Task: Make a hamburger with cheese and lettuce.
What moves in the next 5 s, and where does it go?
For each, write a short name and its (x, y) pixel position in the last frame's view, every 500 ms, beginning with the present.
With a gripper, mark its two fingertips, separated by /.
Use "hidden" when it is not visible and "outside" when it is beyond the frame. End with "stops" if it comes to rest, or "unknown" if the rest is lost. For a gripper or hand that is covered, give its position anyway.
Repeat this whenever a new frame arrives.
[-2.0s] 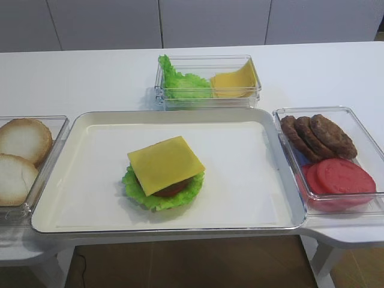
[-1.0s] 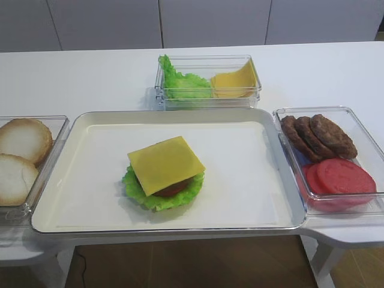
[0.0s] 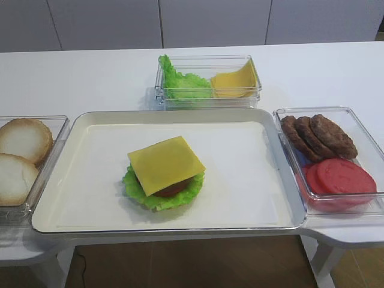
cut bun half: (23, 143) (23, 146) (21, 151) (21, 154) (21, 154) (21, 154) (21, 154) hidden hidden hidden hidden
robot's left gripper: outside outside outside outside outside outside (69, 104)/(74, 108) (124, 87)/(128, 91) (150, 99)/(152, 104) (167, 111)/(169, 116) (165, 109)/(167, 114)

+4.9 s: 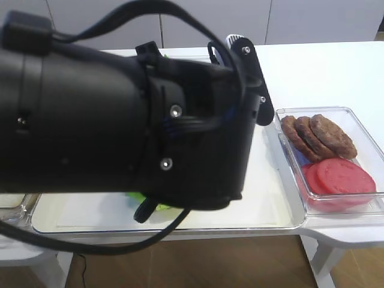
robot's left gripper: (168, 110)/(170, 114) (151, 108)/(153, 113) (151, 114)/(153, 119) (150, 113)/(154, 121) (149, 113)/(155, 123) (148, 111)/(155, 124) (147, 110)/(156, 127) (154, 114)/(163, 132) (153, 118)/(164, 136) (153, 124)/(166, 144) (155, 131)/(169, 150)

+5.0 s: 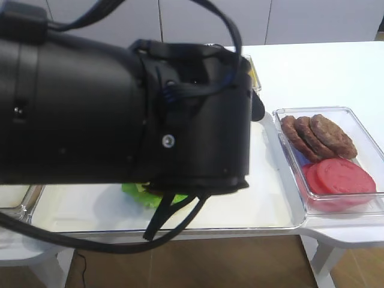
robot's left gripper: (155, 131)/(169, 151) (155, 136)/(169, 155) (159, 135)/(175, 156) (157, 134)/(174, 154) (185, 110)/(205, 133) (166, 128)/(191, 144) (125, 178)/(150, 192) (118, 201)/(142, 215) (125, 204)/(148, 216) (126, 198)/(149, 209) (124, 192)/(147, 204)

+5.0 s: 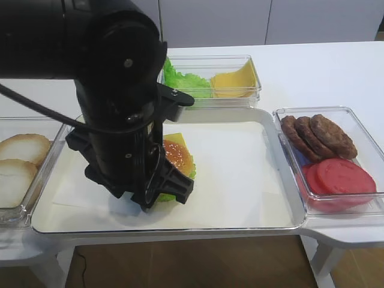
sesame top bun: (160, 166) (160, 165) (161, 163) (161, 161) (162, 158) stops
robot's left gripper: (124, 192)/(147, 204) (123, 196)/(145, 208) (124, 191)/(145, 203) (122, 184)/(144, 195) (123, 174)/(145, 185) (121, 169)/(142, 181) (108, 168)/(129, 181) (99, 158)/(126, 174) (32, 121)/(62, 132) outside outside

